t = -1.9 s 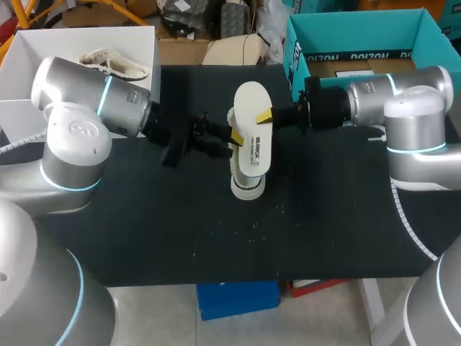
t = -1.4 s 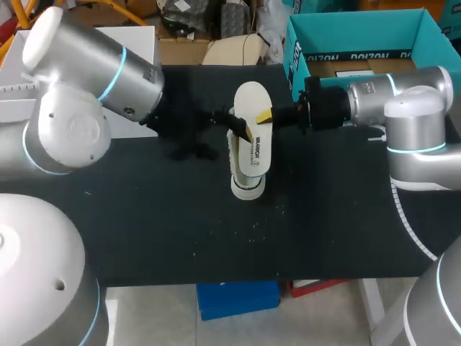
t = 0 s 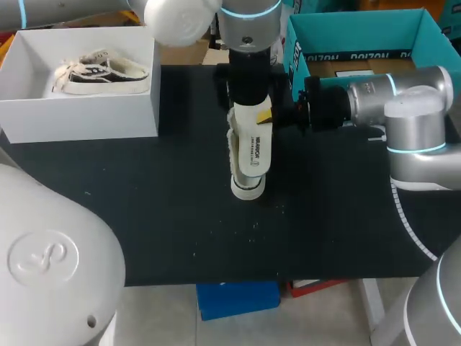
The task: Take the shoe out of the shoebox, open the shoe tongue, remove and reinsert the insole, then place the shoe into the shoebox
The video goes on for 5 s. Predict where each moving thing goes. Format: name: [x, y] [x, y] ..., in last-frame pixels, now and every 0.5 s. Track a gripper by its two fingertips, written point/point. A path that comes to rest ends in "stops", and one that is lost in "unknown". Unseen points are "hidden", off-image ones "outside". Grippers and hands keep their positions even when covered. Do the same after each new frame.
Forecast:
robot's left gripper: [273, 112]/[233, 111] [270, 81]/[233, 79] [274, 78]/[237, 78] [280, 117]/[239, 118] [276, 141]/[237, 146] [250, 139]/[217, 150] [241, 136]/[221, 154] [229, 130]/[229, 151] [225, 133]/[235, 152] [232, 134]/[238, 154] [249, 132]/[250, 140]

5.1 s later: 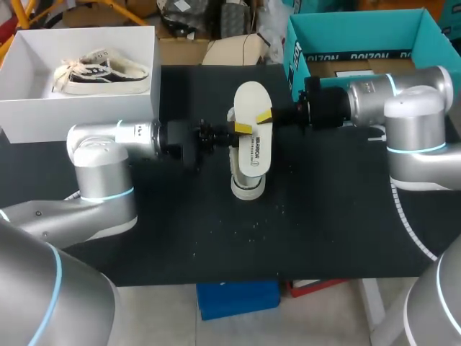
white insole: [254, 129] [247, 138] [240, 148] [236, 158] [233, 170] [229, 182] [226, 190] [227, 189] [227, 187] [236, 182] [240, 174]
robot's left gripper: [251, 131]/[252, 138] [258, 132]/[258, 134] [250, 145]/[250, 146] [235, 163]/[234, 164] [236, 174]/[235, 176] [231, 188]/[229, 189] [229, 193]/[227, 194] [228, 194]/[226, 196] [230, 190]/[228, 192] [239, 183]/[238, 185] [243, 174]/[242, 176]
robot's right gripper: [255, 121]/[256, 122] [256, 121]/[256, 122] [268, 116]/[273, 130] [281, 115]/[297, 127] [283, 121]/[303, 126] [290, 141]/[317, 136] stops

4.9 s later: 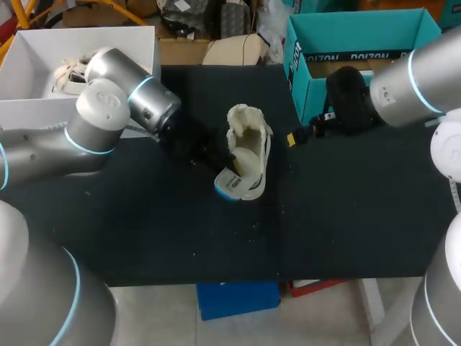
white insole: [239, 174] [241, 171] [243, 167] [244, 168] [245, 166] [246, 159] [247, 153] [248, 153] [249, 153] [249, 151] [249, 149]
robot's left gripper: [242, 176]/[240, 177] [244, 167]/[243, 169] [250, 158]/[241, 168] [246, 170]/[234, 183] [236, 178]/[235, 180] [240, 172]/[238, 173] [241, 164]/[240, 166] [252, 157]/[243, 167] [250, 161]/[233, 180] [243, 170]/[242, 171] [244, 166]/[243, 168]

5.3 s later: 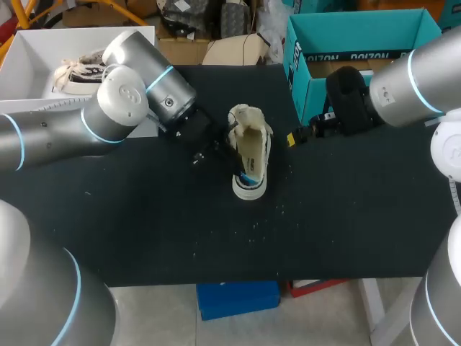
robot's left gripper: [246, 173]/[245, 174] [251, 166]/[235, 177] [254, 140]/[235, 149] [228, 112]/[228, 112] [238, 95]/[238, 95] [260, 111]/[260, 111] [260, 127]/[260, 127] [269, 125]/[269, 125] [236, 108]/[236, 108] [244, 120]/[244, 120] [244, 135]/[244, 135]

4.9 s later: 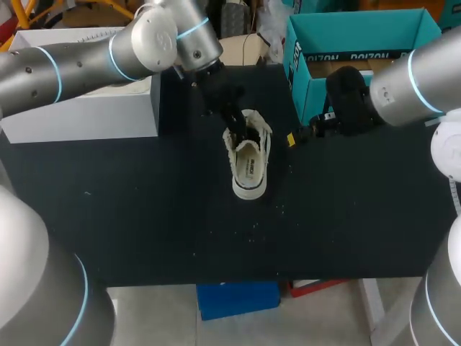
robot's left gripper: [246, 137]/[246, 137] [231, 119]/[231, 119] [219, 116]/[201, 130] [218, 104]/[198, 127] [198, 109]/[192, 131] [190, 116]/[188, 143] stops
robot's right gripper: [290, 141]/[318, 135] [290, 141]/[318, 135] [290, 141]/[318, 135] [290, 141]/[318, 135] [290, 141]/[318, 135] [290, 141]/[318, 135] [279, 131]/[309, 123] [269, 117]/[302, 116] [261, 123]/[288, 121] [255, 133]/[278, 130] [258, 137]/[273, 135]

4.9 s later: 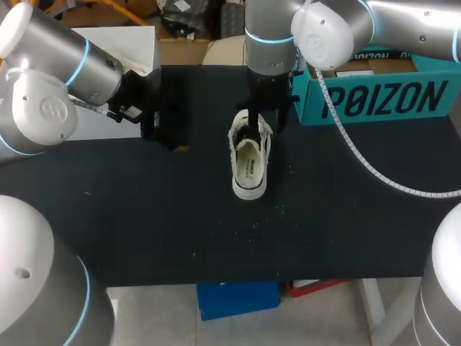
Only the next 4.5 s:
black and white canvas shoe: [250, 154] [250, 154] [250, 154] [250, 154] [266, 130] [287, 79] [299, 56] [319, 45] [344, 37] [369, 29]
white insole: [249, 154] [249, 154] [249, 154] [249, 154] [266, 132] [290, 83] [302, 62] hidden hidden hidden
robot's right gripper: [257, 136]/[274, 135] [258, 140]/[272, 138] [255, 151]/[269, 150] [264, 152]/[265, 152] [276, 130]/[277, 130] [295, 72]/[296, 72] [310, 40]/[310, 39] [329, 28]/[329, 28] [351, 16]/[351, 16] [372, 11]/[372, 10]

